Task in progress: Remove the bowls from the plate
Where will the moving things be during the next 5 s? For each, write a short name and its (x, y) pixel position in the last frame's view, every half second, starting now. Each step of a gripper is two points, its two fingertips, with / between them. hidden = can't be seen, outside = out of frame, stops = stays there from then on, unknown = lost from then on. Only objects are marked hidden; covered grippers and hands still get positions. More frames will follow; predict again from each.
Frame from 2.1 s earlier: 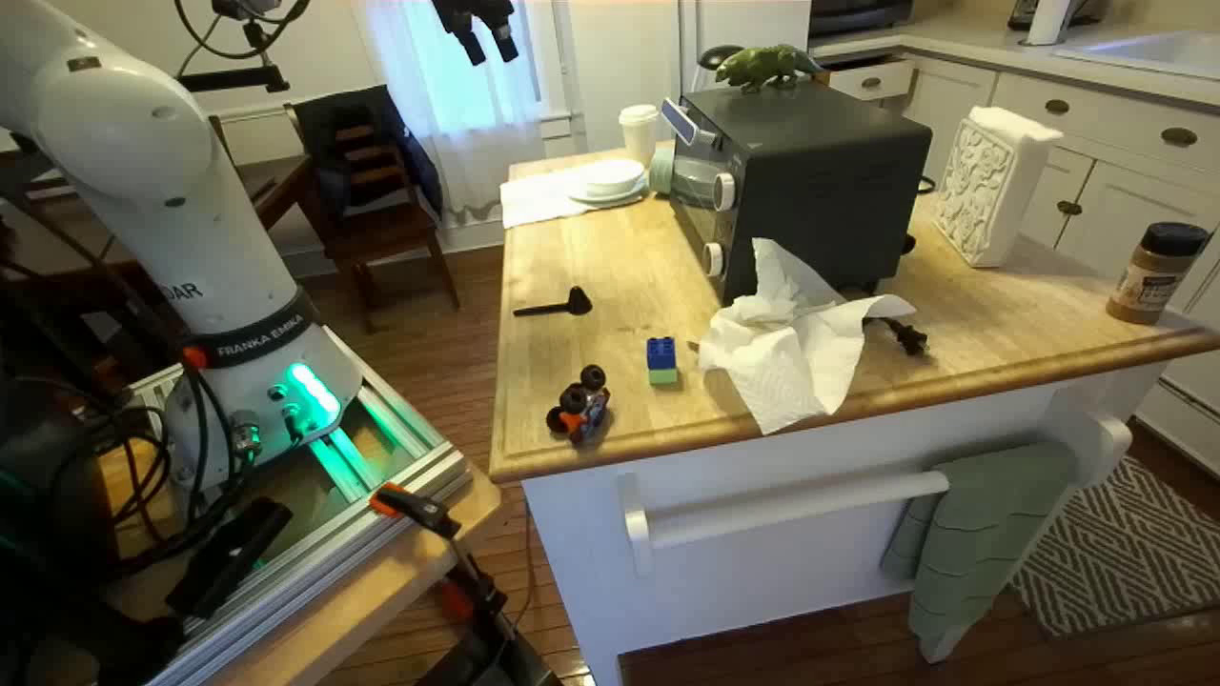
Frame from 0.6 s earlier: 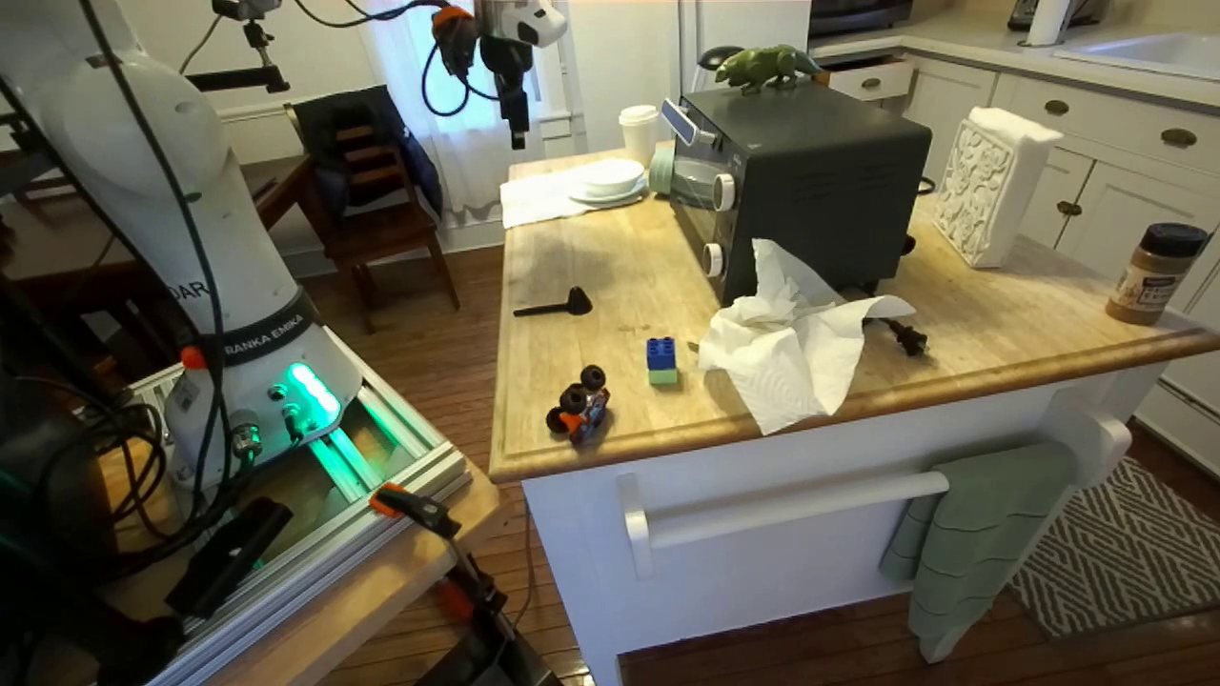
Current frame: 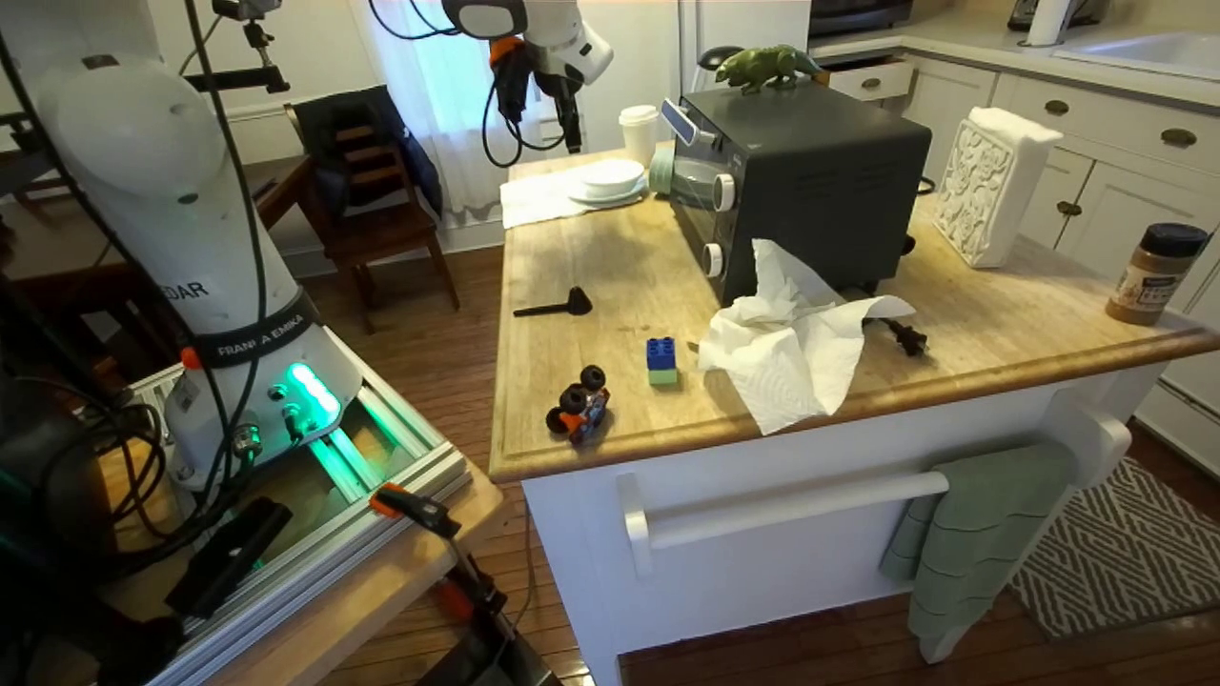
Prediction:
white bowls: (610, 177) (610, 177) (610, 177) (610, 177) (611, 176) (612, 174) (616, 161) (623, 139) (630, 126) (640, 126) (650, 129)
gripper: (574, 151)/(566, 114) (574, 150)/(566, 113) (577, 173)/(573, 137) (590, 186)/(591, 148) (600, 190)/(600, 166) (601, 189)/(601, 185) (603, 183)/(604, 179) (609, 157)/(610, 153) (612, 144)/(613, 140) (623, 152)/(625, 148) (634, 153)/(635, 149)

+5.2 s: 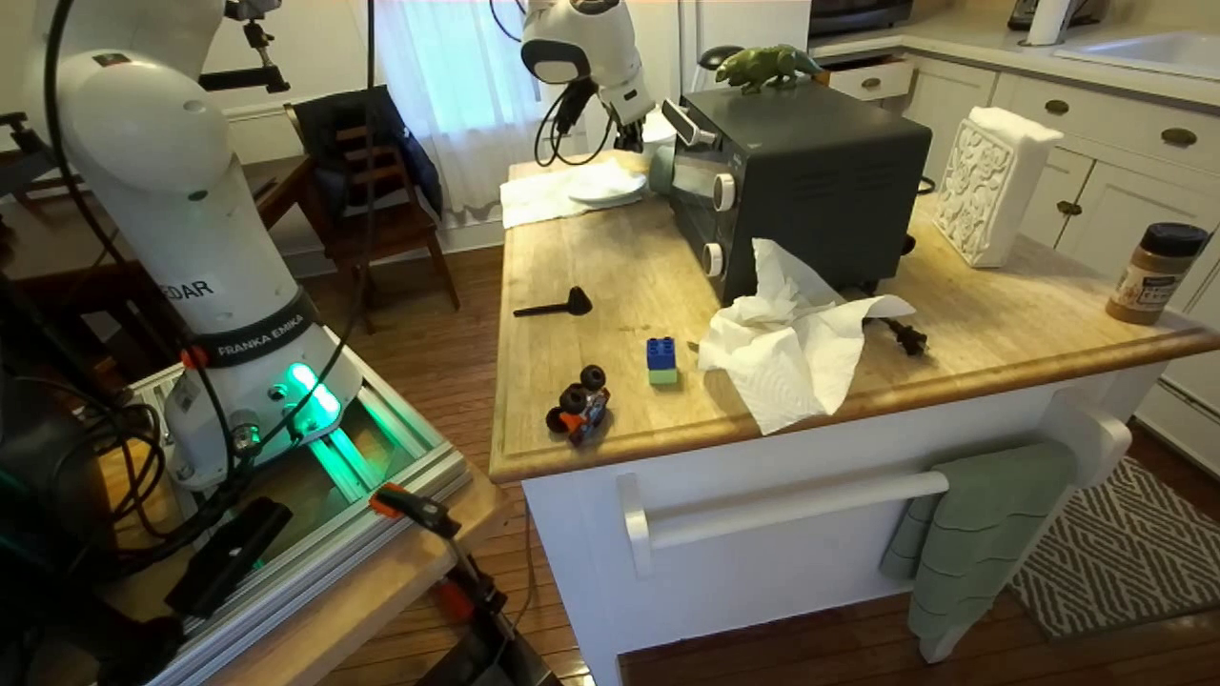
white bowls: (654, 130) (656, 130) (660, 135) (661, 145) (662, 152) stops
gripper: (638, 151)/(639, 147) (639, 148)/(640, 144) (645, 154)/(646, 150) (645, 170)/(646, 166) (646, 169)/(647, 165) (653, 168)/(654, 164) (653, 166)/(655, 162) (652, 171)/(657, 157) (649, 164)/(659, 133) (618, 156)/(626, 123) (584, 175)/(583, 150)

